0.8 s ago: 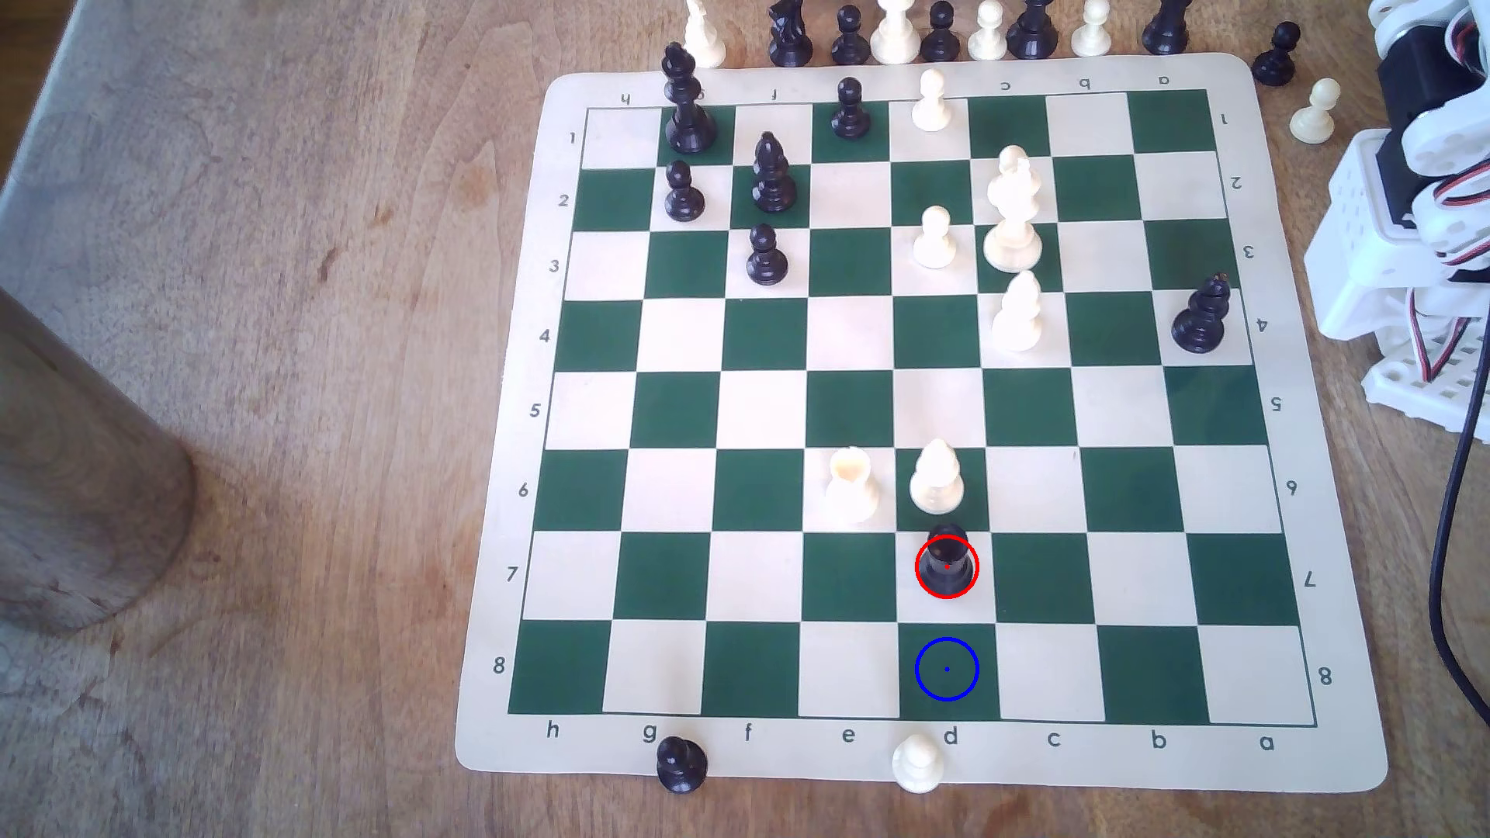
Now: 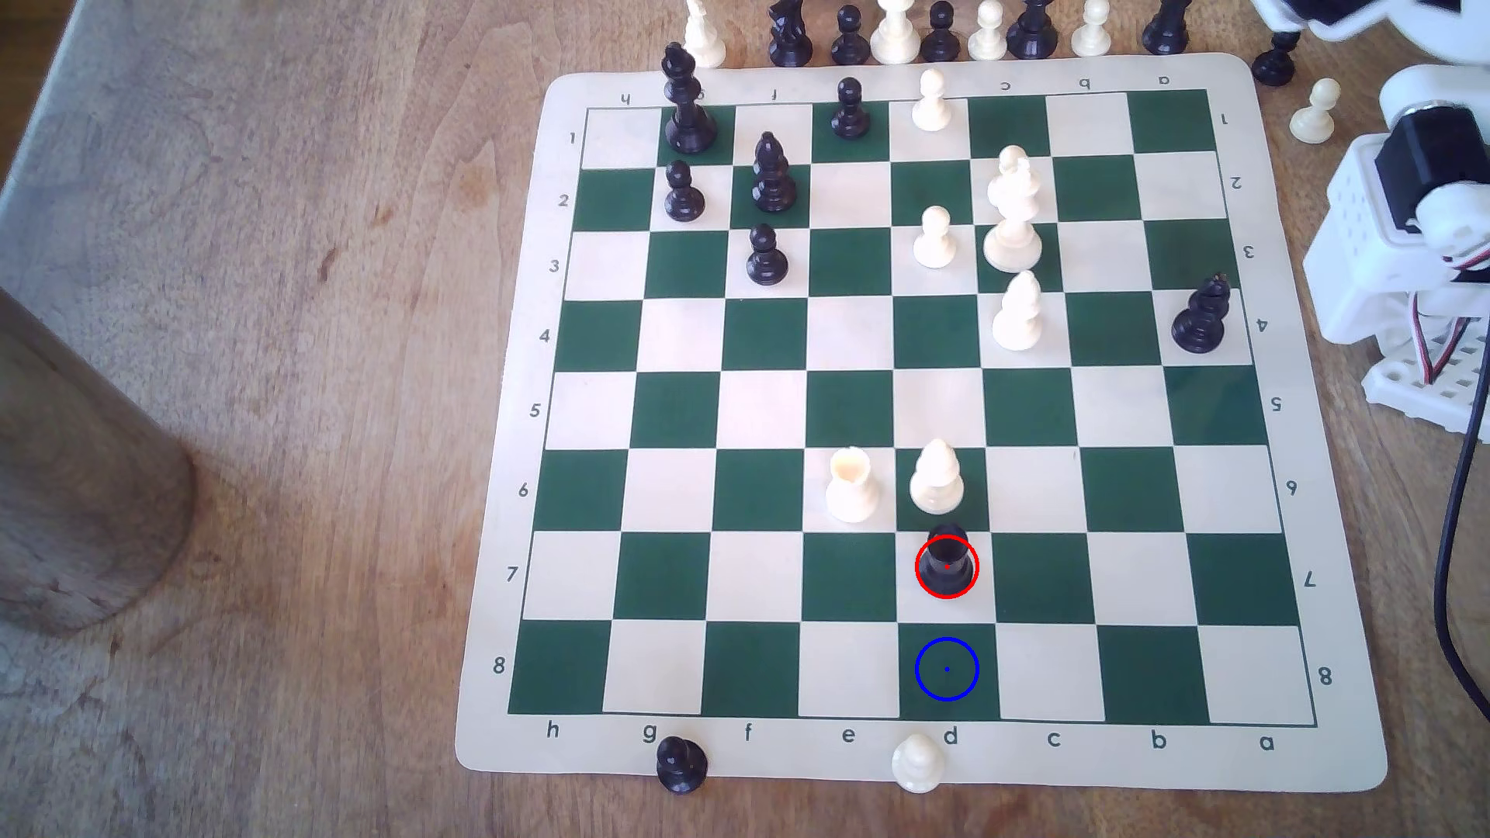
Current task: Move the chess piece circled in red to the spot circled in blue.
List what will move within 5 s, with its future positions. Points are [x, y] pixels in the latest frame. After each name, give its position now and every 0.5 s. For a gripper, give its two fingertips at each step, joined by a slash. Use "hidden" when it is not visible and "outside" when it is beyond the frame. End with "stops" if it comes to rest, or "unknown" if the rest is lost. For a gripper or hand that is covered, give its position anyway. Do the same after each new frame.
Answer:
black rook: [945, 559] [945, 559] [945, 559] [945, 559] [945, 559] [945, 559] [945, 559] [944, 559] [946, 556] [953, 567] [966, 649]
gripper: outside outside [1087, 404]/[1103, 422] [1082, 438]/[1101, 466] [1036, 490]/[1067, 539] [996, 532]/[1020, 574] [966, 524]/[989, 569] [933, 543]/[955, 587] [922, 546]/[931, 565] [936, 508]/[947, 528] [945, 637]/[958, 658]

